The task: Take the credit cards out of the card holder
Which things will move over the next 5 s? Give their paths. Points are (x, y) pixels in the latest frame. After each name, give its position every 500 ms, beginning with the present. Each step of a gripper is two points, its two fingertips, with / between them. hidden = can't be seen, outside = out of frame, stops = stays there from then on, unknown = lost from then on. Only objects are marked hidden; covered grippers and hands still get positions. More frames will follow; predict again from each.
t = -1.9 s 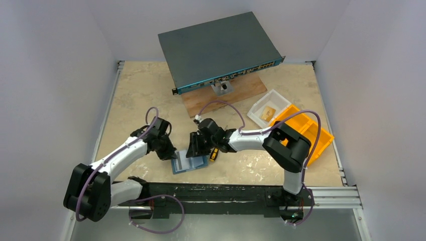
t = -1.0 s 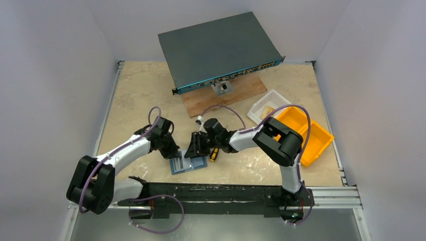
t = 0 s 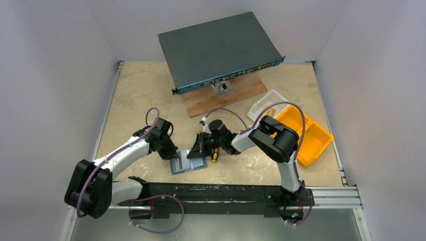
robot's right gripper: (188, 157)/(188, 157) (189, 156)/(190, 156) (189, 156)/(190, 156) (190, 155)/(191, 155) (190, 154)/(191, 154) (191, 154)/(191, 154) (191, 154)/(193, 155) (191, 155)/(191, 155) (195, 154)/(196, 154) (197, 152)/(198, 153) (192, 153)/(195, 153)

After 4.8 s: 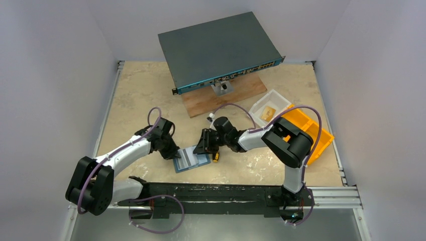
silver credit card with black stripe: (191, 156) (191, 156) (193, 156) (195, 154) (198, 151) (202, 146) (228, 127) (263, 124) (289, 122) (288, 127) hidden
robot's left gripper: (179, 156)/(179, 156) (179, 156)/(179, 156) (179, 156)/(179, 156) (179, 156)/(179, 156) (180, 156)/(180, 156) (180, 151)/(181, 150) (178, 152)/(190, 147) (180, 152)/(194, 148) (181, 152)/(194, 148) (181, 152)/(194, 148) (173, 153)/(188, 148)
robot's right gripper: (194, 152)/(197, 153) (192, 153)/(193, 153) (196, 152)/(196, 152) (200, 151)/(200, 151) (200, 148)/(200, 148) (201, 144)/(201, 144) (230, 124)/(230, 124) (287, 117)/(287, 117) (293, 118)/(294, 118) (290, 116)/(293, 119) (252, 115)/(259, 118)

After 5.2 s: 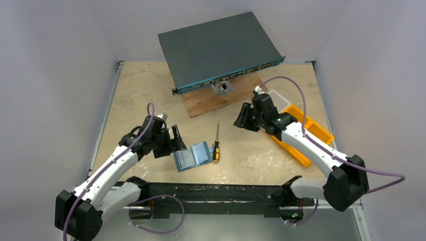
blue card holder: (193, 156) (193, 156) (192, 157) (189, 158) (185, 161) stops
robot's left gripper: (170, 153)/(186, 148) (162, 157)/(178, 149) (159, 157)/(173, 147) (161, 157)/(175, 147) (166, 157)/(175, 150) (170, 156)/(172, 155) (173, 159)/(175, 158) (176, 158)/(176, 158) (176, 158)/(176, 158) (183, 155)/(185, 153) (192, 152)/(198, 150)
robot's right gripper: (234, 124)/(241, 126) (200, 155)/(207, 153) (185, 159)/(194, 155) (184, 159)/(192, 155) (184, 159)/(185, 159) (185, 158)/(186, 158) (185, 158)/(186, 158) (184, 158)/(187, 158) (184, 152)/(189, 152) (191, 146)/(198, 145) (199, 146)/(206, 145)

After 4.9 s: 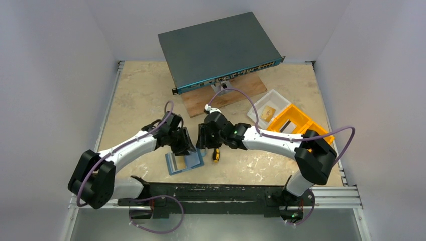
gold credit card with black stripe: (178, 162) (178, 162) (179, 161) (179, 161) (181, 160) (182, 159) (182, 159) (182, 158) (183, 158) (185, 158) (187, 157)
robot's left gripper: (190, 153)/(196, 150) (192, 154)/(199, 150) (179, 148)/(184, 145) (169, 161)/(173, 158) (172, 159)/(174, 158) stops
robot's right gripper: (197, 145)/(204, 145) (201, 147)/(208, 147) (190, 150)/(196, 149) (182, 161)/(187, 160) (180, 160)/(186, 160) (182, 158)/(187, 158) (185, 156)/(187, 157) (186, 156)/(186, 156) (191, 155)/(192, 155) (190, 153)/(193, 154) (186, 156)/(187, 156)

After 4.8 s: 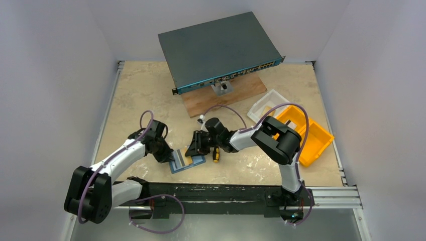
blue card holder: (187, 160) (189, 158) (190, 157) (189, 157) (189, 157) (190, 157) (191, 157) (193, 155) (193, 155) (194, 153) (197, 151)
gold credit card with black stripe: (186, 157) (189, 155) (190, 154) (189, 154) (190, 154) (191, 153) (194, 153) (195, 152) (195, 152) (199, 150) (201, 146)
robot's left gripper: (173, 159)/(173, 159) (173, 159)/(173, 159) (171, 161)/(171, 161) (178, 152)/(179, 152) (179, 156)/(180, 155) (177, 156)/(177, 155) (177, 156)/(177, 155) (175, 156)/(175, 156) (173, 159)/(173, 158) stops
robot's right gripper: (185, 155)/(188, 156) (190, 155)/(190, 155) (195, 151)/(195, 151) (189, 154)/(189, 154) (189, 154)/(190, 155) (193, 152)/(193, 152) (196, 151)/(196, 152) (197, 151)/(199, 151) (198, 151)/(199, 151) (203, 148)/(203, 148) (204, 145)/(205, 145)

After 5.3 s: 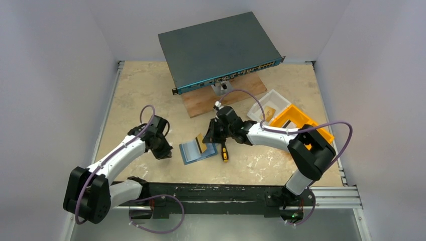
blue card holder: (198, 150) (198, 150) (198, 150) (198, 150) (198, 150) (198, 150) (198, 150) (198, 150) (196, 151) (191, 155) (188, 158)
gold credit card with black stripe: (202, 143) (213, 135) (243, 118) (272, 112) hidden hidden (267, 114) stops
robot's left gripper: (170, 156)/(170, 156) (171, 151)/(171, 151) (173, 152)/(184, 147) (173, 153)/(189, 148) (174, 153)/(189, 148) (173, 153)/(188, 148) (162, 157)/(180, 148) (159, 157)/(176, 146) (158, 159)/(174, 147) (165, 158)/(178, 149) (174, 157)/(178, 154)
robot's right gripper: (204, 141)/(204, 141) (209, 137)/(209, 137) (251, 113)/(251, 113) (277, 111)/(277, 111) (272, 104)/(276, 108) (261, 101)/(267, 105) (208, 140)/(215, 139) (190, 149)/(199, 146) (190, 152)/(199, 149) (188, 157)/(189, 157) (188, 157)/(189, 157)

